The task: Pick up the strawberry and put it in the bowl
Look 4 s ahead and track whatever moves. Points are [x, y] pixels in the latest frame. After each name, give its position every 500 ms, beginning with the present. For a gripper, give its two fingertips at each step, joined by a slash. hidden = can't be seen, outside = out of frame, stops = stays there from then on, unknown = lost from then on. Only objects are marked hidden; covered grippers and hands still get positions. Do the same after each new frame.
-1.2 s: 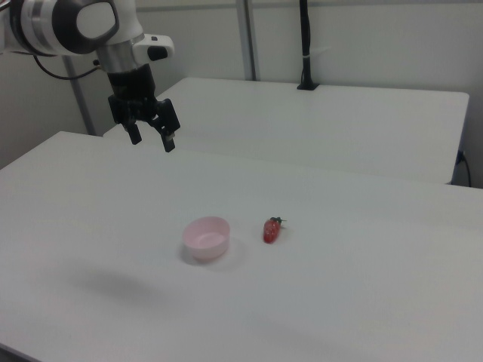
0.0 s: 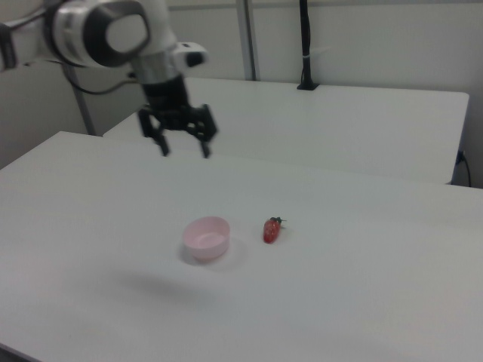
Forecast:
red strawberry: [272, 229] [272, 229] [272, 229] [270, 229] [256, 229] [228, 232] [203, 234] [207, 238] [209, 241]
black robot gripper: [165, 155]/[207, 157] [212, 187]/[251, 190] [259, 219]/[294, 224] [261, 224]/[283, 229] [251, 229]/[265, 234] [223, 231]/[237, 237] [194, 227]/[210, 234] [163, 182]/[187, 192] [140, 149]/[170, 162]

